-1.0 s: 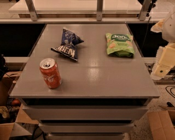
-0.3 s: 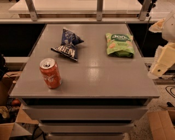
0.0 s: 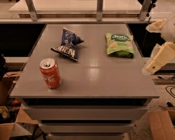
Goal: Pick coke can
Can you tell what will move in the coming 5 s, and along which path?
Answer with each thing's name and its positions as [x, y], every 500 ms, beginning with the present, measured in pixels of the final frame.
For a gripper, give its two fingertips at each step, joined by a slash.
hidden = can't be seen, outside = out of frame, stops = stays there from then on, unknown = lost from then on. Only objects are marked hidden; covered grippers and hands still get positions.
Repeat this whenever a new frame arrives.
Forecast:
robot gripper: [144, 72]/[146, 28] [130, 64]/[137, 22] [116, 56]/[126, 16] [113, 60]/[123, 19] [101, 68]/[112, 29] [85, 80]/[96, 43] [74, 88]/[85, 54] [64, 89]/[76, 55] [54, 88]/[67, 53] [44, 88]/[57, 54] [36, 87]/[47, 57]

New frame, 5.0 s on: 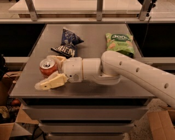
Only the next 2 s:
red coke can: [51, 73] [52, 71] [53, 70] [55, 66] [58, 58]
robot gripper: [36, 87]/[47, 57] [38, 80]/[48, 57] [40, 74]/[48, 57] [42, 67]/[50, 54] [46, 59]/[53, 46]

